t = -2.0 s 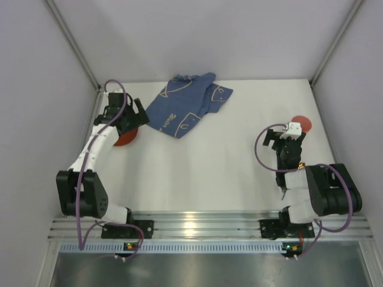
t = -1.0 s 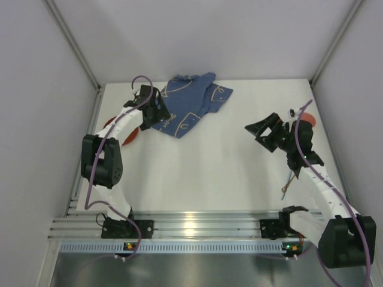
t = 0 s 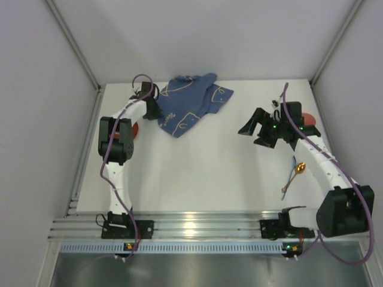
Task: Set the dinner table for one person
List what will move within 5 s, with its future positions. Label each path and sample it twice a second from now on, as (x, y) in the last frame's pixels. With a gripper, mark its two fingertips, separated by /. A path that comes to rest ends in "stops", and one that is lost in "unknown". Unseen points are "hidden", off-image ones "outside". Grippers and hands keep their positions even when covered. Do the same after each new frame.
blue cloth placemat: (189, 104) (189, 104) (189, 105) (194, 104) (203, 105) (200, 114) (201, 114) (204, 115) (205, 113) (207, 89) (210, 109)
robot's left gripper: (158, 117)/(158, 117) (158, 116)/(158, 116) (165, 114)/(165, 114) (166, 116)/(166, 116) (143, 93)/(143, 93) (166, 130)/(166, 130) (169, 129)/(169, 129) (174, 133)/(174, 133) (173, 129)/(173, 129) (156, 76)/(156, 76) (158, 115)/(158, 115)
robot's right gripper: (239, 132)/(254, 141) (217, 106)/(232, 115) (213, 99)/(224, 108) (219, 107)/(219, 107) (255, 96)/(261, 101) (231, 112)/(248, 120) (226, 142)/(243, 148) (223, 129)/(236, 134) (237, 134)/(237, 134) (256, 67)/(256, 67) (266, 118)/(266, 118)

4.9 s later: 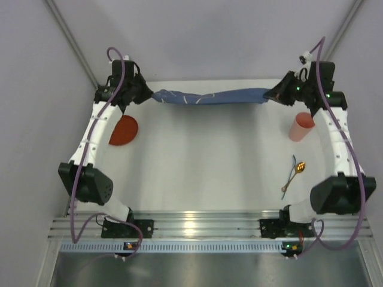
blue cloth placemat: (211, 97) (209, 142) (209, 143) (209, 143) (209, 139) stops
pink cup: (302, 127) (302, 127) (302, 127) (302, 127) (302, 127) (302, 127) (302, 127) (301, 124) (291, 110) (263, 110) (253, 109)
robot's left gripper: (154, 95)/(154, 95) (159, 168)/(168, 163) (159, 145)/(176, 137) (163, 149)/(178, 144) (162, 158)/(177, 152) (164, 146)/(178, 141) (166, 140)/(180, 134) (163, 145)/(178, 139) (163, 145)/(178, 139) (162, 143)/(177, 137) (144, 139)/(161, 130)
robot's right gripper: (265, 96)/(266, 96) (261, 171)/(268, 175) (257, 138)/(275, 148) (236, 122)/(253, 128) (230, 108)/(245, 114) (233, 106)/(249, 113) (292, 96)/(312, 105) (289, 117)/(304, 124) (291, 116)/(292, 116) (249, 103)/(249, 103) (235, 105)/(253, 107)

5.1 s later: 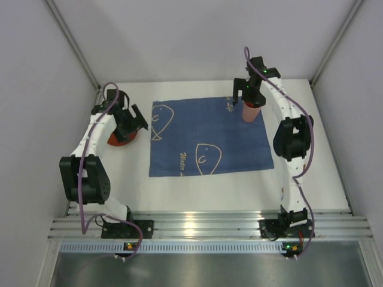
red plate: (120, 130) (120, 130) (120, 129) (121, 126) (141, 123) (176, 123) (188, 129) (191, 136) stops
blue fork: (290, 176) (290, 176) (290, 176) (290, 176) (290, 176) (290, 176) (290, 177) (293, 179) (293, 179) (291, 177) (279, 167)
robot's left gripper: (131, 140)/(147, 130) (117, 156)/(131, 143) (118, 152)/(130, 138) (116, 148)/(126, 136) (123, 136)/(123, 136) (161, 127)/(161, 127) (171, 134)/(171, 134) (173, 140)/(173, 140) (173, 141)/(173, 141) (169, 143)/(176, 140) (169, 129)/(183, 125)
robot's right gripper: (234, 105)/(253, 107) (244, 92)/(266, 95) (254, 114)/(277, 118) (258, 118)/(280, 124) (287, 140)/(305, 154) (289, 159)/(302, 172) (289, 168)/(293, 171) (291, 169)/(297, 173) (291, 169)/(297, 173) (292, 170)/(295, 172) (291, 167)/(291, 167)

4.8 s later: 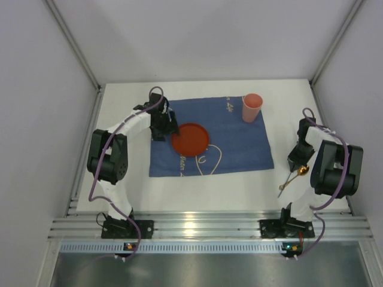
blue fork: (288, 176) (260, 149) (245, 136) (245, 135) (246, 141) (247, 143) (235, 142) (182, 138) (162, 141) (160, 144) (160, 144)
robot's left gripper: (166, 140)/(179, 135) (199, 112)/(212, 110) (230, 133)/(239, 135) (238, 144)/(246, 145) (230, 139)/(241, 141) (243, 150)/(251, 152) (244, 150)/(244, 150) (173, 141)/(173, 141) (161, 147)/(162, 147) (156, 143)/(175, 143) (160, 133)/(179, 132)
robot's right gripper: (293, 171)/(294, 171) (263, 128)/(263, 128) (246, 126)/(247, 126) (247, 125)/(247, 125) (249, 131)/(249, 132) (248, 134)/(249, 135) (243, 130)/(251, 136) (239, 126)/(254, 135) (248, 129)/(264, 138) (284, 154)/(302, 169) (287, 178)/(296, 188)

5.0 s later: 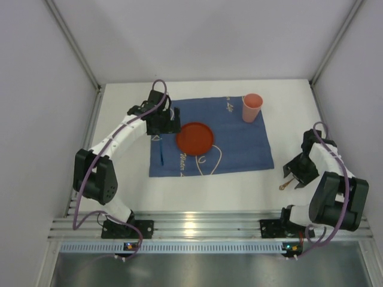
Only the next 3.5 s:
gold spoon: (295, 177) (295, 176) (294, 165) (257, 142) (234, 134) stops
robot's left gripper: (160, 133)/(179, 132) (157, 134)/(177, 133) (155, 135)/(175, 133) (158, 123)/(178, 120) (153, 126)/(174, 123) (151, 126)/(172, 123) (143, 123)/(164, 119) (130, 126)/(152, 122)
robot's right gripper: (287, 178)/(296, 187) (293, 179)/(293, 179) (302, 155)/(302, 156) (247, 114)/(247, 114) (233, 133)/(234, 133) (218, 122)/(237, 120) (246, 124)/(269, 124) (242, 140)/(264, 141)

